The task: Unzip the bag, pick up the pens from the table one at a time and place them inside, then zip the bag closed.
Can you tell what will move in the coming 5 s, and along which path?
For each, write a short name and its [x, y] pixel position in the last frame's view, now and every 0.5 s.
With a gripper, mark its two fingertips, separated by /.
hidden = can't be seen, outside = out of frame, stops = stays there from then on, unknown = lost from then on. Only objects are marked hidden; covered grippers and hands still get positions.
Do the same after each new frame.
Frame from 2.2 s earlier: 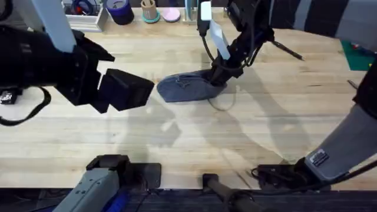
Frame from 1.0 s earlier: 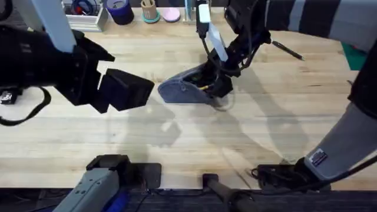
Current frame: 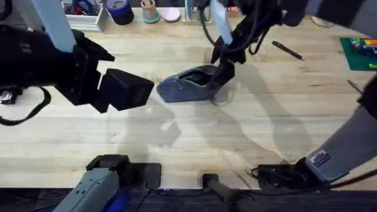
left gripper: [115, 59]/[154, 84] [114, 55]/[154, 81] [114, 53]/[154, 78] stops
right gripper: [211, 63]/[209, 86] [230, 41]/[223, 64] [243, 48]/[242, 52] [262, 45]/[264, 48] [283, 37]/[285, 41] [301, 29]/[303, 34] [300, 24]/[303, 32] [289, 22]/[294, 35] [281, 28]/[285, 45] [275, 40]/[277, 55] [275, 43]/[277, 54]

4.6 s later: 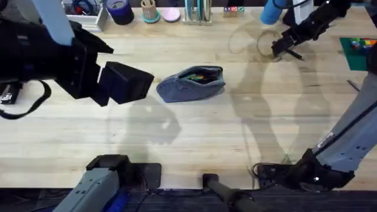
black pen: [288, 51] [287, 52] [286, 52] [289, 49] [297, 41] [303, 29] [305, 32] [298, 34] [287, 37] [275, 39] [258, 38]
right gripper: [274, 42]/[275, 57] [276, 43]/[277, 54] [277, 43]/[279, 51] [281, 40]/[284, 45] [290, 31]/[292, 36] [296, 20]/[298, 25] [298, 24]/[300, 29] [290, 27]/[292, 31] [279, 31]/[281, 35] [267, 36]/[270, 39] [251, 38]/[253, 42]

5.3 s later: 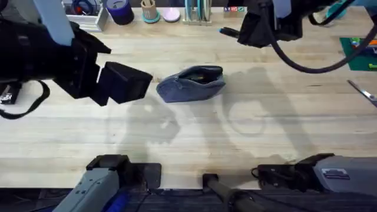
black pen: [245, 37] [233, 38] [220, 47] [213, 59] [209, 68] hidden hidden [207, 84] stops
right gripper: [240, 39]/[242, 43] [229, 41]/[230, 44] [216, 49]/[218, 52] [210, 60]/[212, 64] [205, 71]/[206, 74] [202, 76]/[204, 80] [198, 78]/[204, 87] [195, 64]/[207, 88] [198, 52]/[205, 80] [201, 39]/[202, 71] [216, 21]/[207, 51]

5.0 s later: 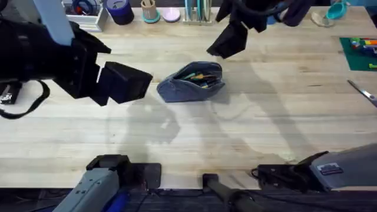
left gripper: [111, 51]/[153, 77] [111, 51]/[153, 77] [112, 51]/[153, 78] [113, 49]/[152, 79] [116, 47]/[151, 80] [126, 51]/[150, 83] [140, 59]/[151, 86] [149, 69]/[153, 94] [149, 68]/[153, 93] stops
right gripper: [216, 21]/[207, 51] [218, 29]/[216, 35] [220, 33]/[220, 39] [220, 35]/[222, 41] [220, 35]/[222, 41] [221, 36]/[223, 42] [220, 35]/[222, 41] [218, 33]/[219, 39] [212, 35]/[215, 40] [207, 37]/[210, 42] [188, 48]/[194, 52]

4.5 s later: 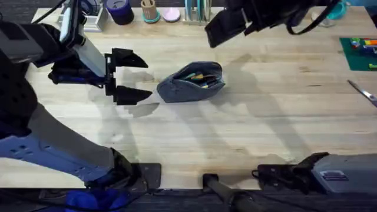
right gripper: [207, 37]/[210, 42] [188, 48]/[194, 52] [172, 60]/[183, 62] [164, 71]/[184, 70] [160, 80]/[191, 76] [157, 84]/[190, 80] [156, 90]/[186, 85] [156, 96]/[183, 90] [158, 97]/[183, 91] [159, 94]/[181, 89] [163, 92]/[177, 89]

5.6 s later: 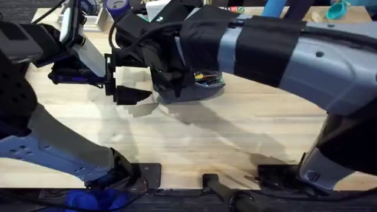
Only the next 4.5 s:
left gripper: [148, 67]/[153, 92] [148, 67]/[153, 92] [148, 67]/[153, 92] [148, 67]/[153, 92] [148, 67]/[153, 92] [150, 67]/[154, 93] [157, 67]/[159, 93] [167, 69]/[166, 94] [166, 76]/[165, 87] [166, 79]/[165, 83]
right gripper: [169, 90]/[173, 90] [169, 90]/[173, 90] [169, 89]/[173, 89] [169, 87]/[172, 87] [168, 84]/[171, 84] [167, 81]/[170, 81] stops

